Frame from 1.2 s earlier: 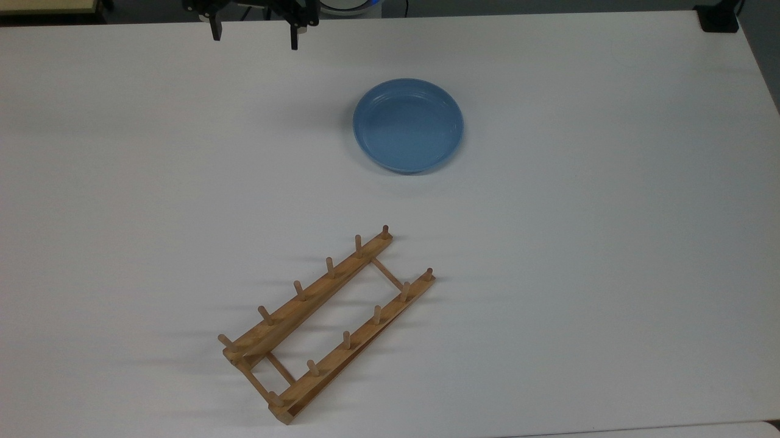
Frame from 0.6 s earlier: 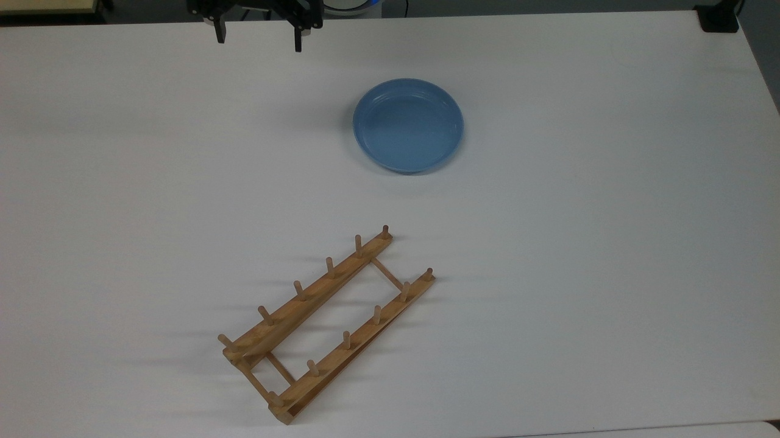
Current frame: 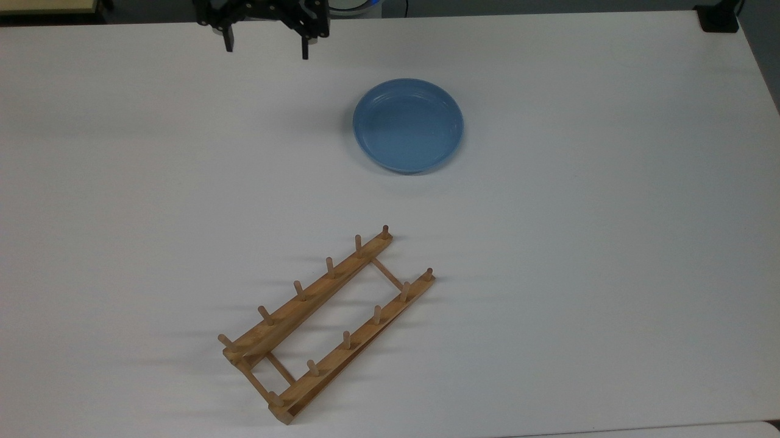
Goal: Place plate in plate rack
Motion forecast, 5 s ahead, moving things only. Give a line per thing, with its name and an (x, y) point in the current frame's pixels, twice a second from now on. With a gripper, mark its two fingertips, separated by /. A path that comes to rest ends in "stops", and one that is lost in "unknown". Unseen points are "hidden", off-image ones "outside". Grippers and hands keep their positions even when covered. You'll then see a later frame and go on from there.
blue plate: (408, 125) (408, 125) (408, 125) (408, 126) (414, 135) (413, 151) (390, 159) (352, 191) (321, 243) (319, 276) (328, 295)
gripper: (237, 49)/(305, 55) (297, 91)/(359, 89) (342, 130)/(393, 118) (358, 151)/(383, 140) (365, 160)/(376, 155) (367, 164)/(370, 163) (333, 154)/(336, 153) (265, 161)/(268, 162) (242, 204)/(246, 205) (240, 236)/(244, 237) (264, 253)/(268, 254)

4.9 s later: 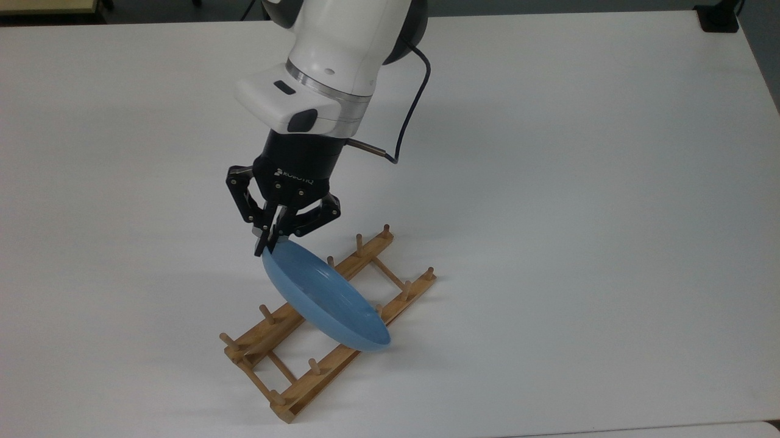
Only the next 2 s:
blue plate: (327, 294) (336, 297) (349, 299) (341, 291) (341, 291)
gripper: (260, 253)/(264, 253) (270, 256)/(277, 258) (260, 246)/(318, 260) (253, 215)/(327, 236) (268, 149)/(342, 162)

